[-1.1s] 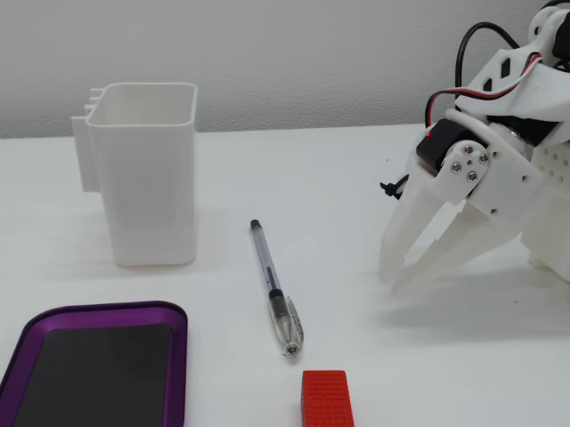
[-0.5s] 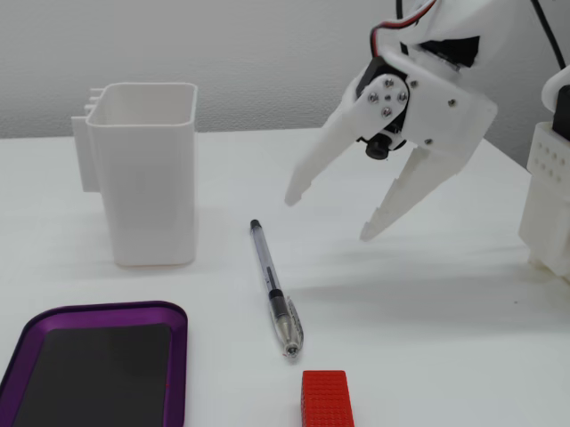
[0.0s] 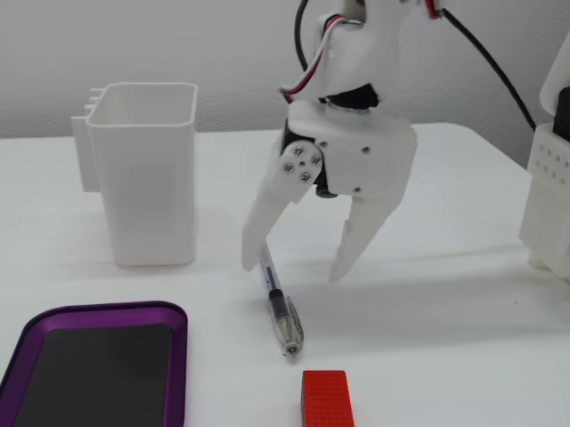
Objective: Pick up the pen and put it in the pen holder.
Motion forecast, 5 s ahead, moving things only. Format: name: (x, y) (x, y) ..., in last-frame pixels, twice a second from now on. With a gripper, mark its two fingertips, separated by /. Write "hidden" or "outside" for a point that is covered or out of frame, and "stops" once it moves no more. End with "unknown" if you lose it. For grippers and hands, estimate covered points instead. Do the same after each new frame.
clear pen with black grip: (274, 289) (273, 289) (265, 289) (265, 289) hidden hidden hidden hidden hidden (98, 75) (139, 109)
white robot gripper: (248, 270)/(332, 280) (211, 293)/(296, 306) (207, 281)/(282, 297) (234, 285)/(282, 291) outside outside outside outside outside (59, 50)/(61, 68) outside

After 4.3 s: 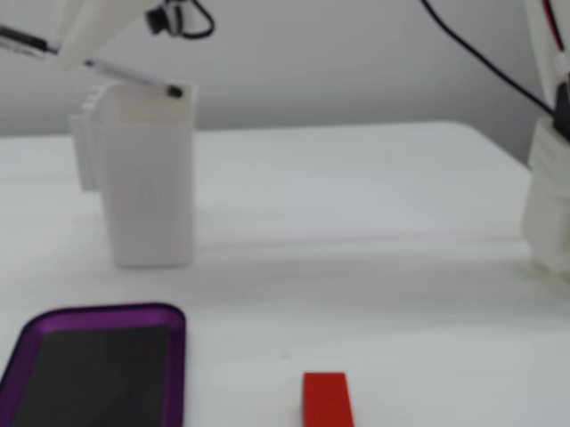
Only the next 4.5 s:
clear pen with black grip: (82, 61) (122, 95) (163, 129) (179, 142) stops
white robot gripper: (59, 50)/(61, 68) outside outside outside (391, 88)/(423, 136) (383, 247)/(416, 269) (413, 298)/(422, 304) stops

